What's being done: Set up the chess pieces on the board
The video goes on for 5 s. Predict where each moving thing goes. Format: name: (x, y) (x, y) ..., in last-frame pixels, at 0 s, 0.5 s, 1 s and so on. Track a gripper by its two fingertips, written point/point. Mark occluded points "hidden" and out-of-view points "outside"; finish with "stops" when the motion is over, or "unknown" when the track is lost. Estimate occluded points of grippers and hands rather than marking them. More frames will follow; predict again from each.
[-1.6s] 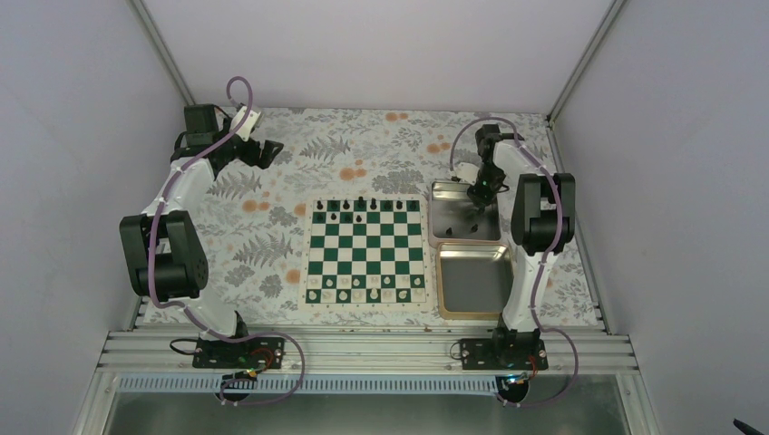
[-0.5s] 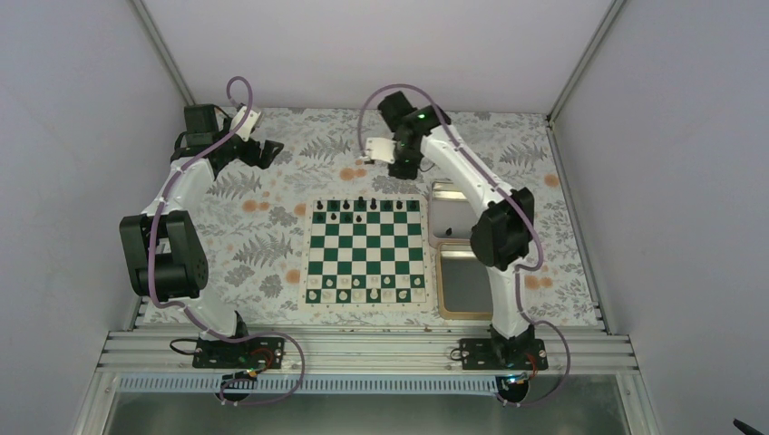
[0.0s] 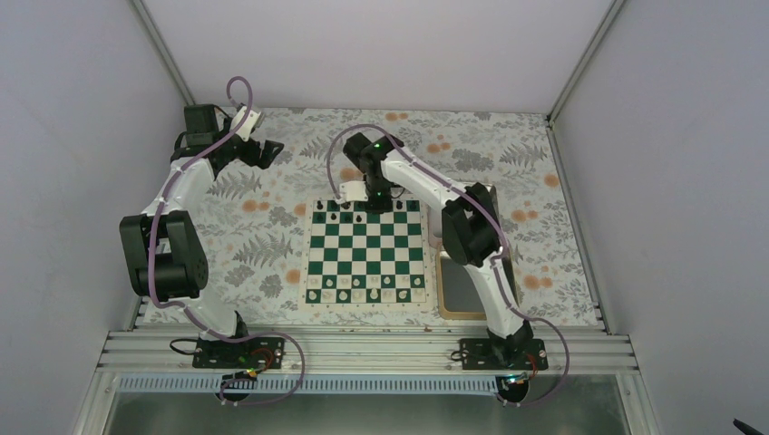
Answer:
robot's right gripper: (376, 212)/(376, 210) (373, 219)/(373, 218) (376, 217)/(376, 216) (376, 220)/(376, 211) (419, 181)/(422, 167) (482, 205)/(490, 193) (482, 210)/(488, 202) (484, 209)/(485, 208) (473, 192)/(473, 190) (394, 192)/(395, 191) (389, 213)/(389, 212)

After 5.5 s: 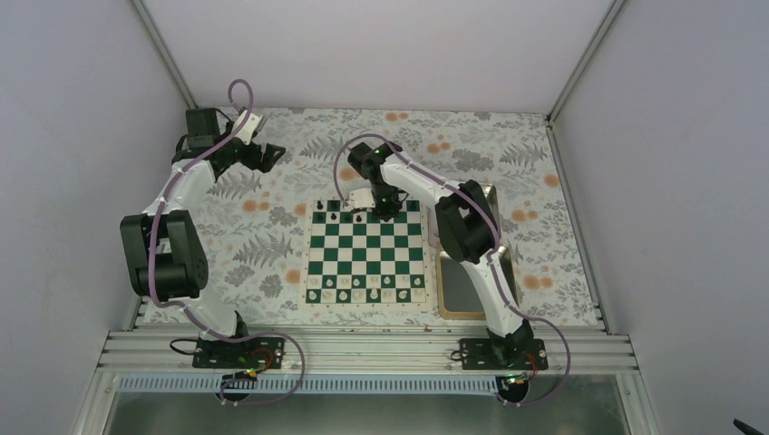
black chess pawn: hidden hidden (475, 227) (475, 227) hidden hidden hidden hidden hidden (400, 217) (400, 217)
robot's right gripper: (389, 217)/(389, 216) (389, 215)/(389, 205) (469, 196)/(478, 180) (476, 231)/(484, 219) (476, 229)/(480, 224) (475, 207)/(476, 206) (415, 192)/(415, 189) (405, 211)/(406, 209) (402, 219)/(402, 216) (401, 220)/(402, 215) (415, 208)/(418, 195)

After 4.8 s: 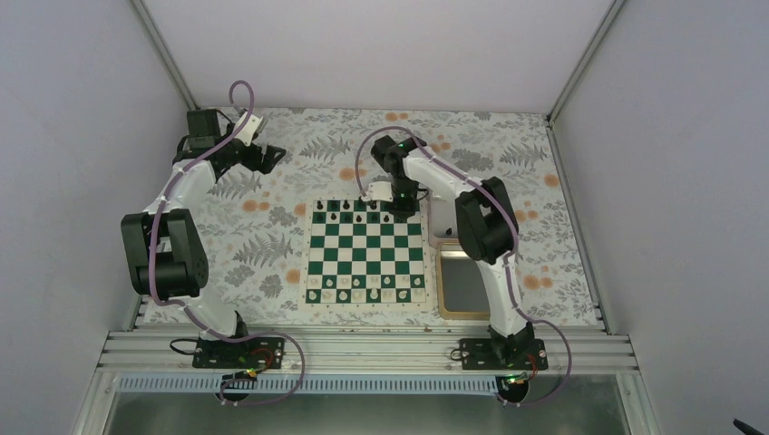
black chess pawn: (448, 231) (448, 231) (448, 231) (448, 231) hidden hidden hidden hidden hidden (413, 216) (413, 216)
robot's left gripper: (258, 135)/(284, 152) (255, 119)/(282, 136) (267, 130)/(294, 146) (266, 130)/(293, 147) (267, 130)/(293, 147) (267, 130)/(294, 147) (267, 130)/(293, 147) (266, 128)/(293, 145) (265, 128)/(293, 145) (266, 129)/(293, 146) (263, 123)/(291, 141)
robot's right gripper: (403, 218)/(405, 209) (464, 212)/(471, 197) (456, 230)/(461, 217) (451, 234)/(455, 221) (449, 232)/(451, 226) (451, 216)/(451, 214) (428, 188)/(428, 186) (415, 209)/(415, 208) (414, 215)/(414, 214) (413, 220)/(414, 210) (434, 171)/(448, 138)

